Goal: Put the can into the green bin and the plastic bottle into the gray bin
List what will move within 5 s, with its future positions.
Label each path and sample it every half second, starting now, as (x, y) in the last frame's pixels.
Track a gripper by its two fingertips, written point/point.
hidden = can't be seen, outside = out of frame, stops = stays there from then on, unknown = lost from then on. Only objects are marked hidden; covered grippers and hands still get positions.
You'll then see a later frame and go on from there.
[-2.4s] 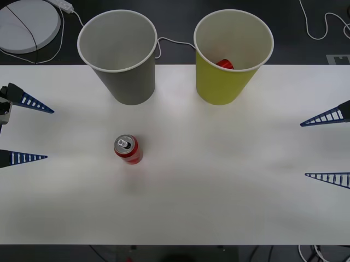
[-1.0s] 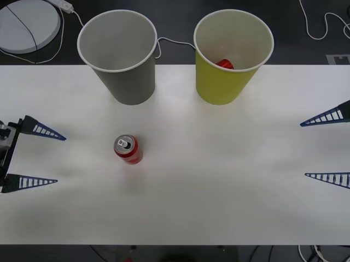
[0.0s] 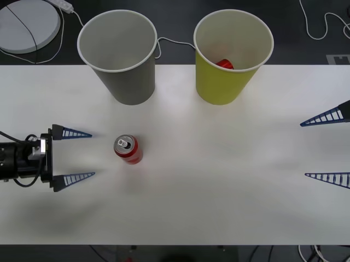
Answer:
red soda can: (129, 149) (129, 149) (129, 149) (129, 149) (130, 148) (131, 147) (120, 141) (94, 132) (68, 123) (53, 116) (59, 100)
robot's left gripper: (94, 173)/(92, 139) (112, 169)/(107, 137) (125, 168)/(119, 136) (137, 167)/(130, 136) (143, 161)/(138, 137) (143, 153)/(141, 145) (133, 146)/(131, 139) (104, 139)/(103, 131) (77, 131)/(77, 123) (61, 124)/(61, 116) (70, 115)/(69, 106)

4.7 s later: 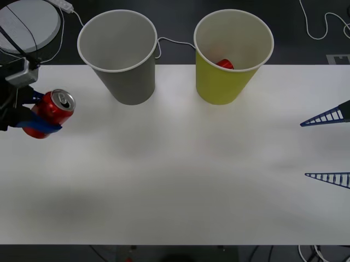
red soda can: (49, 114) (69, 88) (115, 60) (164, 31) (218, 11) (245, 8) (246, 8) (240, 42) (236, 70) stops
robot's left gripper: (62, 123)/(62, 115) (83, 99)/(82, 90) (119, 69)/(116, 61) (171, 43)/(166, 35) (233, 12)/(225, 6) (257, 15)/(250, 9) (255, 11)/(246, 5) (271, 17)/outside outside (172, 8)/outside (101, 36)/(89, 11)

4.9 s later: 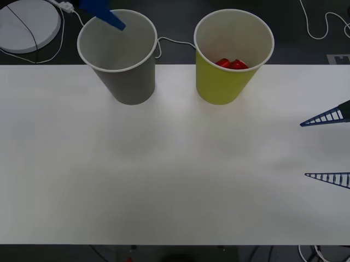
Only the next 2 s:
robot's left gripper: (120, 28)/(105, 4) (64, 62)/(57, 31) (45, 112)/(45, 74) (47, 145)/(52, 104) (53, 160)/(59, 119)

